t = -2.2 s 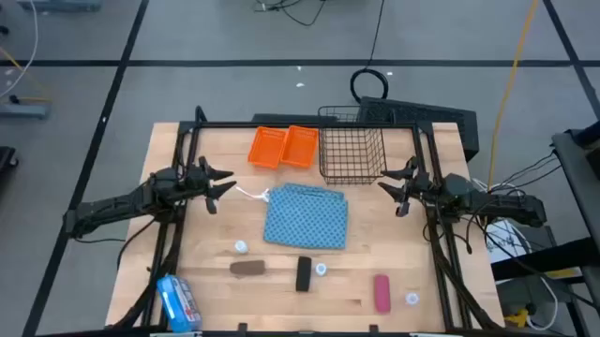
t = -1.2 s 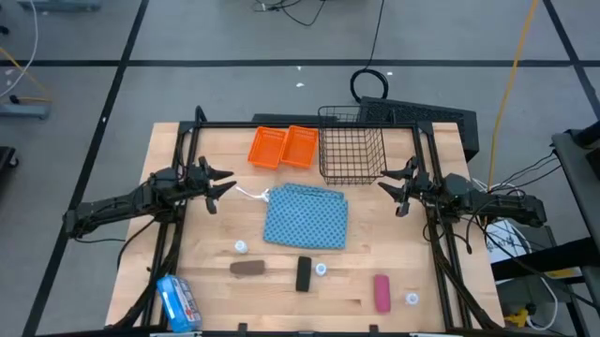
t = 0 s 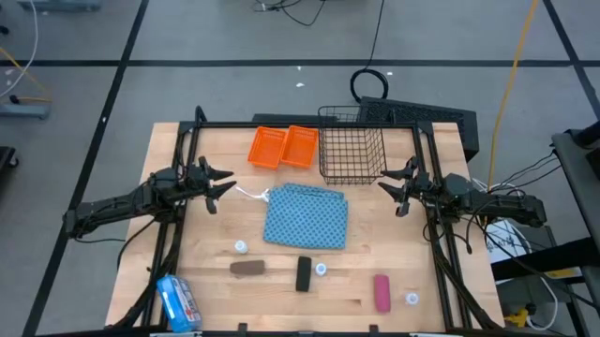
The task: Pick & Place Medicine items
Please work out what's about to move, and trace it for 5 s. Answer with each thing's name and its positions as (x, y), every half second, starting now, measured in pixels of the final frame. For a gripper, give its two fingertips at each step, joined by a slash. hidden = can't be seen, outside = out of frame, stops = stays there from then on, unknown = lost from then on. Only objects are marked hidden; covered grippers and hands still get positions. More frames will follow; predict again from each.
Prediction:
robot's right gripper: (375, 186)/(377, 177) (375, 186)/(377, 177) (375, 186)/(377, 177) (375, 186)/(377, 177) (375, 186)/(377, 177) (375, 186)/(377, 177) (382, 173)/(382, 169) (376, 192)/(374, 187) (392, 257)/(381, 243) (369, 294)/(362, 272) (408, 312)/(414, 302)

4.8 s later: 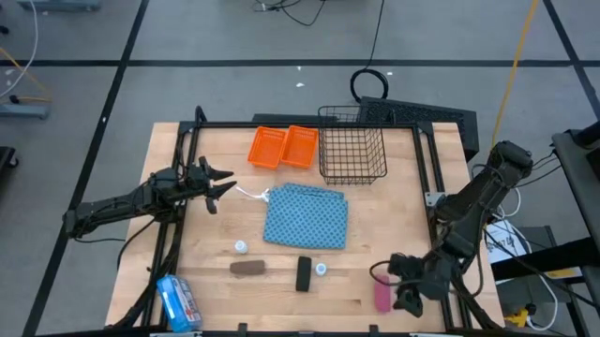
small white medicine bottle: hidden hidden hidden hidden hidden hidden hidden hidden (373, 285) (362, 263) (361, 243)
pink rectangular pack: (382, 293) (382, 293) (382, 293) (382, 293) (382, 293) (382, 293) (382, 293) (382, 293) (363, 280) (336, 269) (328, 267)
robot's right gripper: (397, 310)/(401, 297) (414, 308)/(421, 299) (414, 304)/(421, 296) (408, 302)/(415, 293) (410, 305)/(417, 296) (411, 302)/(418, 294) (412, 301)/(417, 296) (402, 307)/(404, 301) (379, 288)/(378, 281) (365, 266)/(363, 259) (378, 229)/(379, 221)

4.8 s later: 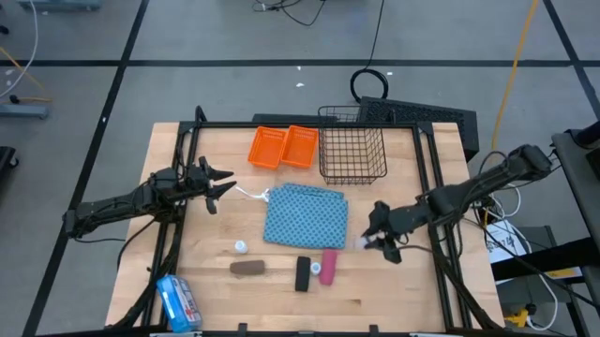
small white medicine bottle: (361, 243) hidden hidden hidden hidden hidden (380, 241) stops
robot's right gripper: (365, 244)/(364, 236) (396, 231)/(397, 224) (391, 236)/(392, 228) (388, 242)/(389, 234) (382, 245)/(383, 236) (379, 247)/(380, 236) (404, 237)/(407, 227) (403, 242)/(405, 234) (393, 244)/(397, 233) (382, 241)/(384, 228) (374, 242)/(376, 230)

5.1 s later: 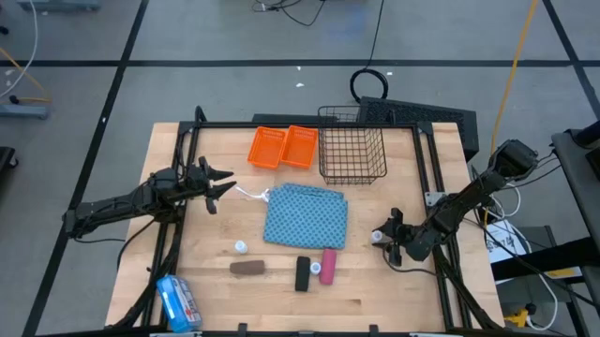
small white medicine bottle: (377, 237) (375, 228) (369, 222) (359, 213) (349, 211) (330, 221) stops
robot's left gripper: (235, 174)/(237, 183) (235, 174)/(237, 183) (235, 174)/(237, 183) (219, 155)/(218, 162) (215, 151)/(214, 156) (256, 167)/(256, 174) (308, 196)/(311, 214) (328, 213)/(327, 229) (332, 217)/(332, 231) (329, 218)/(329, 228) (329, 217)/(329, 227)
robot's right gripper: (374, 241)/(375, 230) (367, 235)/(369, 226) (359, 229)/(361, 221) (348, 218)/(349, 210) (342, 217)/(343, 209) (322, 230)/(321, 222) stops

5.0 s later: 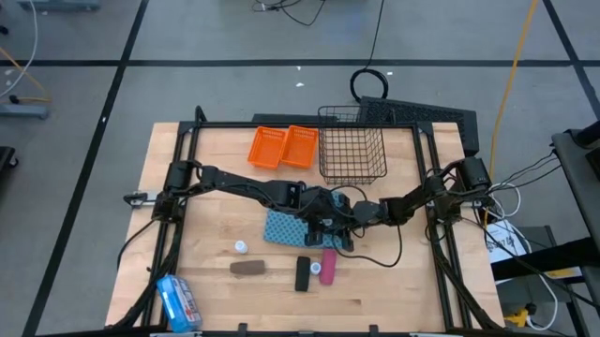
small white medicine bottle: (327, 223) (327, 220) hidden hidden hidden hidden hidden hidden (262, 137) stops
robot's left gripper: (329, 217)/(329, 227) (329, 213)/(329, 221) (309, 173)/(311, 182) (268, 134)/(273, 139) (265, 136)/(270, 140) (264, 136)/(269, 140) (261, 134)/(274, 141) (265, 129)/(280, 139) (233, 128)/(252, 137) (224, 152)/(243, 156) (233, 152)/(251, 156)

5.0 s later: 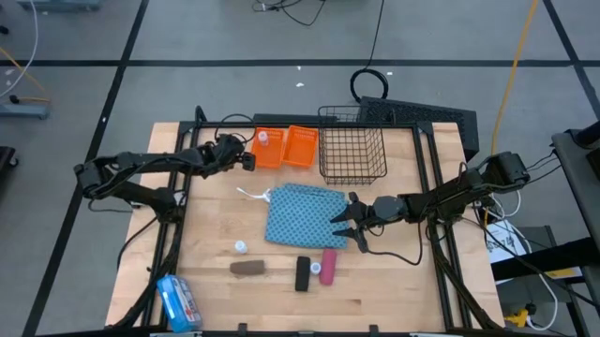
robot's left gripper: (233, 152)/(251, 156) (239, 152)/(257, 157) (229, 150)/(248, 154) (238, 152)/(256, 156) (235, 150)/(253, 156) (243, 144)/(260, 151) (245, 144)/(261, 149) (249, 140)/(265, 142) stops
robot's right gripper: (331, 233)/(330, 223) (331, 233)/(330, 223) (331, 233)/(330, 223) (331, 233)/(330, 223) (331, 233)/(330, 223) (331, 236)/(330, 226) (326, 259)/(323, 247) (323, 272)/(320, 255) (318, 276)/(316, 260) stops

